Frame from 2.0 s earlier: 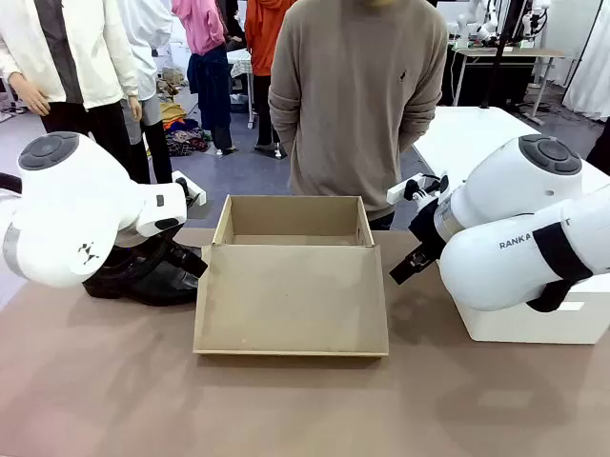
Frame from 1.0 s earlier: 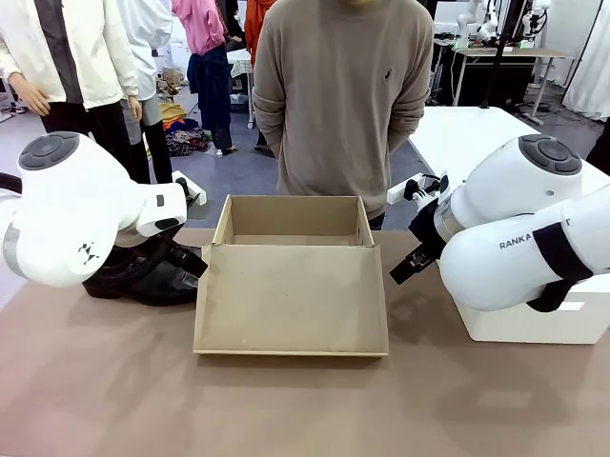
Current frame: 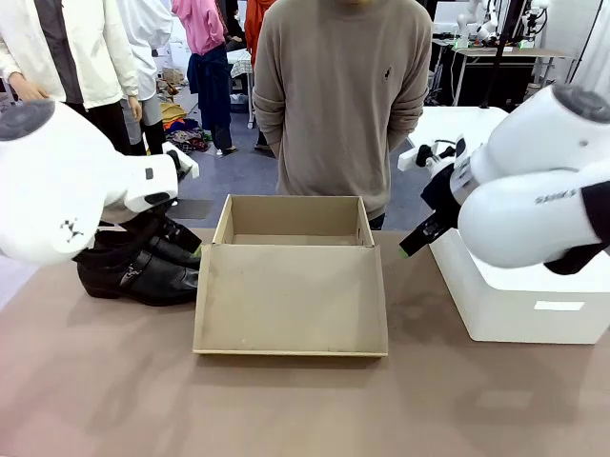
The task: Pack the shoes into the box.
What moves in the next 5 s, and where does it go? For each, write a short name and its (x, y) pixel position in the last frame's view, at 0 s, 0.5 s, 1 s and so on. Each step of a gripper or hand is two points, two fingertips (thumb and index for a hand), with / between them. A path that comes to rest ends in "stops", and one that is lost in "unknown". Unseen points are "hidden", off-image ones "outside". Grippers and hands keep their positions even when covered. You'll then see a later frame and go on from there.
white tissue paper: (520, 234) (520, 234) (520, 234) (520, 234) (520, 234) (520, 234) (520, 234) (516, 189) (471, 115) (386, 102) (296, 166)
hand on the left: outside outside outside (282, 205)/(276, 216) (284, 204)/(278, 216) (287, 203)/(281, 215) (285, 204)/(278, 215) (322, 184)/(321, 203) (407, 140)/(419, 177) (324, 139)/(328, 175) (237, 131)/(232, 155)
hand on the right: outside outside (389, 219)/(392, 227) (377, 69)/(375, 66) (421, 82)/(423, 82) (501, 204)/(514, 214) (545, 235)/(559, 229) (542, 172)/(558, 175) outside (421, 50)/(426, 38) (384, 162)/(395, 175)
robot's left gripper: (197, 251)/(165, 232) (189, 227)/(161, 203) (158, 227)/(141, 199) (142, 218)/(128, 191) (142, 210)/(127, 184) (142, 211)/(127, 184) (142, 211)/(127, 184) (142, 211)/(127, 184) (141, 211)/(126, 184) (129, 211)/(122, 182) (103, 204)/(108, 174)
robot's right gripper: (435, 231)/(403, 253) (439, 214)/(418, 240) (464, 207)/(456, 232) (475, 208)/(472, 231) (477, 211)/(474, 233) stops

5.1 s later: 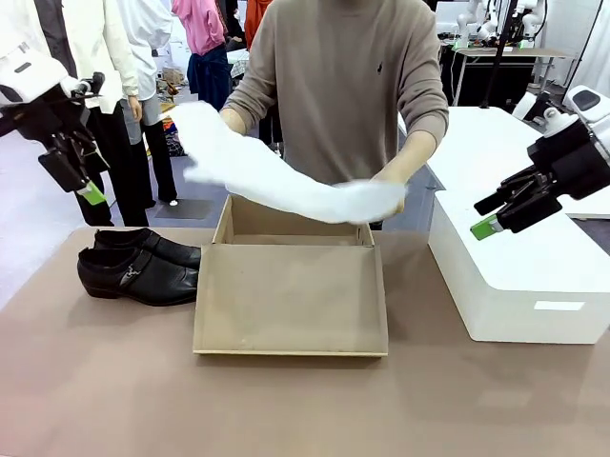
white tissue paper: (278, 182) (267, 223) (280, 231) (294, 239) (296, 244) (294, 250) (294, 252) (295, 252) (294, 250) (295, 252) (295, 257)
hand on the left: (222, 129)/(214, 149) (225, 104)/(226, 125) (234, 135)/(234, 152) (243, 166)/(242, 179) (269, 210)/(255, 235) (288, 254)/(266, 289) (289, 253)/(268, 280) (285, 225)/(266, 240) (276, 230)/(259, 245) (278, 224)/(254, 244) (278, 258)/(250, 288)
hand on the right: (375, 190)/(387, 209) (329, 208)/(368, 228) (335, 197)/(355, 211) (341, 186)/(342, 194) (327, 189)/(330, 197) (303, 185)/(303, 196) (300, 192)/(298, 207) (307, 216)/(314, 232) (302, 233)/(314, 248) (306, 228)/(312, 249) (308, 248)/(322, 281)
robot's left gripper: (99, 200)/(106, 171) (85, 201)/(103, 174) (84, 202)/(103, 174) (85, 202)/(104, 175) (89, 197)/(105, 173) (98, 208)/(112, 185) (103, 216)/(117, 193) (103, 216)/(118, 193) (105, 221)/(120, 199) (119, 221)/(130, 200) (122, 229)/(131, 208)

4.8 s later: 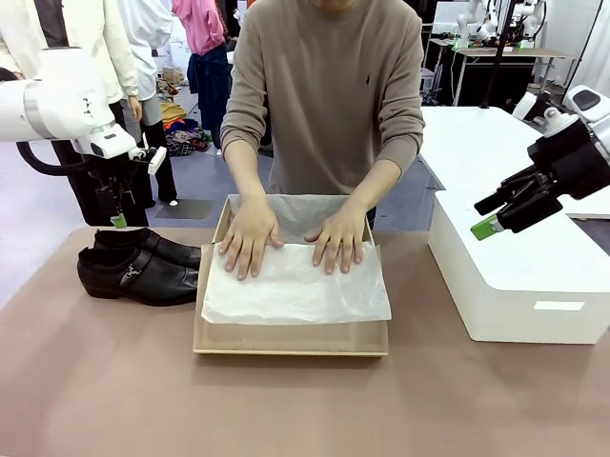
black leather shoe: (149, 252) (149, 252) (149, 252) (149, 252) (149, 252) (149, 252) (149, 252) (149, 252) (139, 235) (121, 199) (142, 185)
hand on the left: (281, 246)/(254, 275) (274, 277)/(244, 308) (287, 162)/(262, 189) (288, 188)/(278, 199) outside outside outside outside outside outside outside
hand on the right: (306, 239)/(315, 265) (310, 263)/(331, 305) (342, 199)/(358, 233) (391, 200)/(397, 212) (393, 196)/(396, 206) outside outside outside outside outside outside
robot's left gripper: (122, 226)/(131, 205) (124, 232)/(133, 212) (122, 236)/(131, 217) (124, 241)/(132, 221) (123, 246)/(134, 227) (124, 251)/(132, 238) (127, 247)/(129, 243) (128, 245)/(128, 245) (119, 231)/(119, 230) (95, 191)/(96, 190) (98, 169)/(98, 168)

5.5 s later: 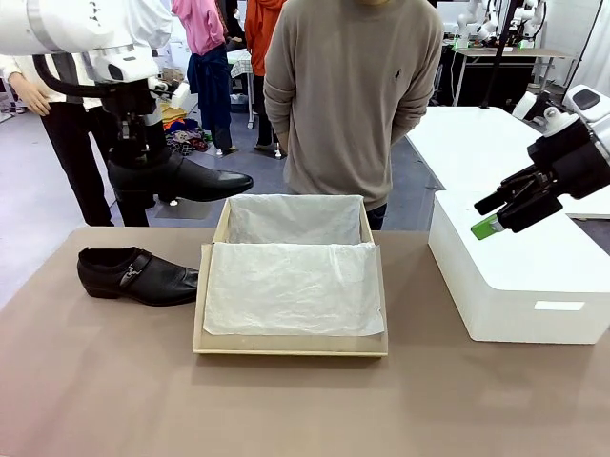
black leather shoe: (173, 178) (179, 182) (179, 183) (203, 182) (249, 187) (281, 196) (288, 205) (291, 214) (291, 223) (290, 230) (289, 235)
robot's left gripper: (146, 170)/(146, 170) (152, 174)/(152, 174) (152, 174)/(152, 173) (176, 172)/(176, 171) (219, 176)/(219, 175) (251, 185)/(251, 184) (256, 195)/(256, 194) (261, 204)/(261, 203) (261, 212)/(261, 211) (261, 222)/(261, 221) (261, 225)/(261, 223)

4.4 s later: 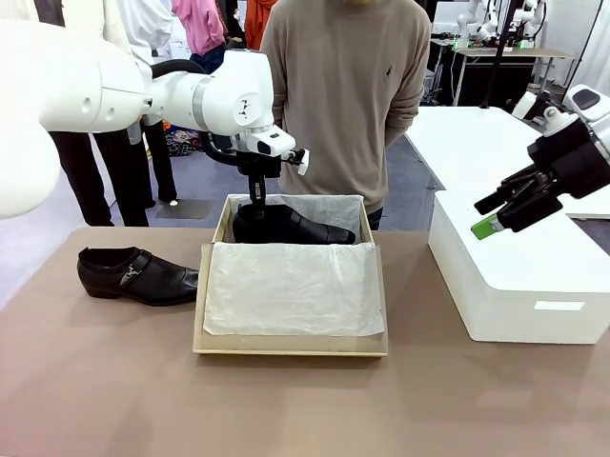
black leather shoe: (290, 229) (290, 233) (285, 243) (285, 243) (285, 243) (285, 243) (285, 243) (285, 243) (285, 243) (286, 240) (292, 227)
hand on the left: outside outside outside outside outside outside outside outside (261, 190)/(254, 201) (266, 206)/(261, 224) (274, 215)/(268, 234)
hand on the right: outside outside outside outside outside outside outside outside (354, 178)/(357, 190) (320, 201)/(322, 217) (314, 216)/(309, 231)
robot's left gripper: (261, 220)/(261, 219) (261, 225)/(261, 224) (261, 226)/(260, 215) (241, 202)/(241, 185) (224, 186)/(226, 169) (231, 193)/(232, 176) (230, 192)/(232, 175) (197, 174)/(201, 154) (140, 182)/(151, 160) (125, 189)/(141, 167) (125, 189)/(141, 166)

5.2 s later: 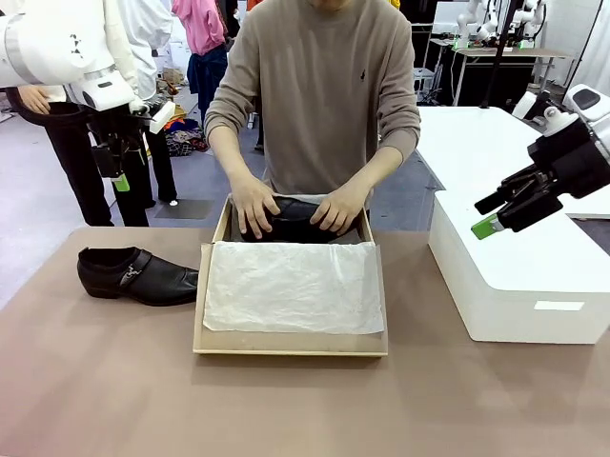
white tissue paper: (295, 259) (295, 259) (295, 259) (295, 259) (292, 244) (294, 250) (292, 266) stops
hand on the left: (278, 212)/(270, 230) (280, 224)/(271, 237) (266, 208)/(265, 226) (246, 194)/(240, 207) (246, 137)/(240, 151) (242, 173)/(251, 189) (285, 192)/(271, 215) (285, 228)/(268, 248) (277, 221)/(260, 236) (287, 155)/(281, 169) (285, 187)/(279, 193)
hand on the right: (317, 209)/(311, 223) (315, 215)/(309, 232) (323, 203)/(323, 222) (346, 176)/(364, 197) (342, 189)/(349, 198) (353, 174)/(351, 188) (340, 211)/(349, 218) (302, 215)/(311, 236) (317, 205)/(334, 227) (387, 140)/(388, 158) (405, 214)/(409, 226)
robot's left gripper: (125, 189)/(141, 166) (125, 189)/(141, 166) (117, 188)/(133, 165) (89, 204)/(107, 180) (80, 229)/(99, 205) (82, 230)/(100, 205) (87, 235)/(105, 211) (104, 244)/(119, 221) (112, 250)/(126, 228) stops

